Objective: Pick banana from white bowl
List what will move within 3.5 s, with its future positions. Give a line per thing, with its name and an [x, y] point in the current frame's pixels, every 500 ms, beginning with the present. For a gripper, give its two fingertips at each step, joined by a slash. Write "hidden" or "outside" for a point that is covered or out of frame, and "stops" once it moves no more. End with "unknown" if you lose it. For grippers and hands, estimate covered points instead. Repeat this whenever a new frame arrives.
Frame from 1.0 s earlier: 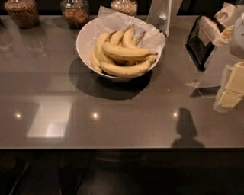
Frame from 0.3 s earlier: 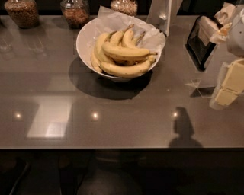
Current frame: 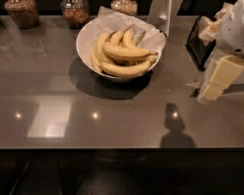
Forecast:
robot gripper: [203, 101]/[200, 37] [175, 87]/[175, 27] [151, 76]/[153, 21] [141, 70]/[143, 28] [135, 66]/[135, 42] [133, 65]/[134, 44] [131, 64]/[133, 45] [130, 63]/[132, 46]

